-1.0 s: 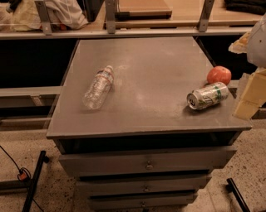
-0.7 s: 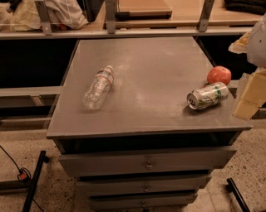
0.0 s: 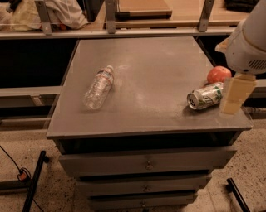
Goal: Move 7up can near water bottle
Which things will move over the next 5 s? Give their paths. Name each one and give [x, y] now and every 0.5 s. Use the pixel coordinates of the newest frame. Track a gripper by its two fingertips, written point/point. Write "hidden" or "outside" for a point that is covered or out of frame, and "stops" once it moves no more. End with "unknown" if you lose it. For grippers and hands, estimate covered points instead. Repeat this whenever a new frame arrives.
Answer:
silver and green 7up can: [208, 96] [208, 96] [208, 96] [208, 96] [206, 94] [204, 90] [202, 87] [191, 66] [179, 45] [166, 40] [159, 41]
robot gripper: [226, 115]/[216, 49] [219, 109]/[200, 52] [220, 108]/[191, 58] [220, 112]/[190, 70] [215, 109]/[190, 75] [209, 103]/[189, 76] [203, 96]/[189, 77] [190, 74]/[183, 54] [176, 52]/[176, 31] [162, 43]/[168, 24] [154, 44]/[161, 26]

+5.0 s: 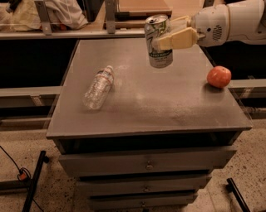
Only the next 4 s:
silver and green 7up can: [159, 41] [152, 49] [146, 57] [140, 63] [135, 67] [129, 71] [128, 73] stops
robot gripper: [154, 44]/[161, 26] [147, 52]/[155, 35] [141, 61]/[149, 44] [134, 67]/[143, 52] [129, 71]/[137, 56] [123, 74]/[132, 61] [122, 79]/[131, 60] [122, 84]/[134, 58] [123, 89]/[136, 55]

